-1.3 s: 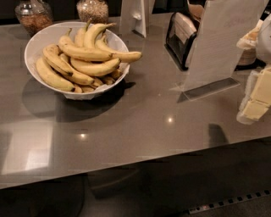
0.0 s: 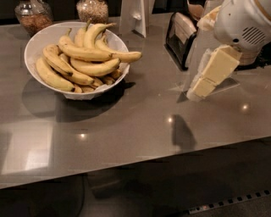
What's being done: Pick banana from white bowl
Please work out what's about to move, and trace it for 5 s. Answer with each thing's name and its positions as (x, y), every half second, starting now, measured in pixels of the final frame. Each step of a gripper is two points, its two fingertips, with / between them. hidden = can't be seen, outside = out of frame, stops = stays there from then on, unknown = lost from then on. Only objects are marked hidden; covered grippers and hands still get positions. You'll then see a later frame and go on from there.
robot gripper: (194, 99)/(190, 96) (163, 86)/(159, 82) (132, 73)/(129, 69) (124, 70)/(120, 66) (108, 65)/(105, 60) (92, 60)/(91, 52) (84, 55)/(86, 43) (82, 57)/(84, 44) (78, 60)/(82, 45) (75, 62)/(80, 45) (75, 63)/(80, 46)

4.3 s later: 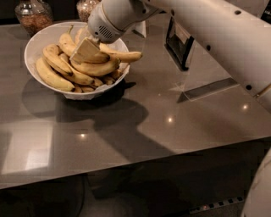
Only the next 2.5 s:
yellow banana with long stem: (80, 52) (80, 52) (81, 52) (81, 51) (82, 50) (85, 47)
robot gripper: (75, 62)/(80, 45) (75, 63)/(80, 46) (79, 64)/(83, 47) (83, 64)/(86, 49) (86, 62)/(88, 48) (88, 59)/(90, 45)

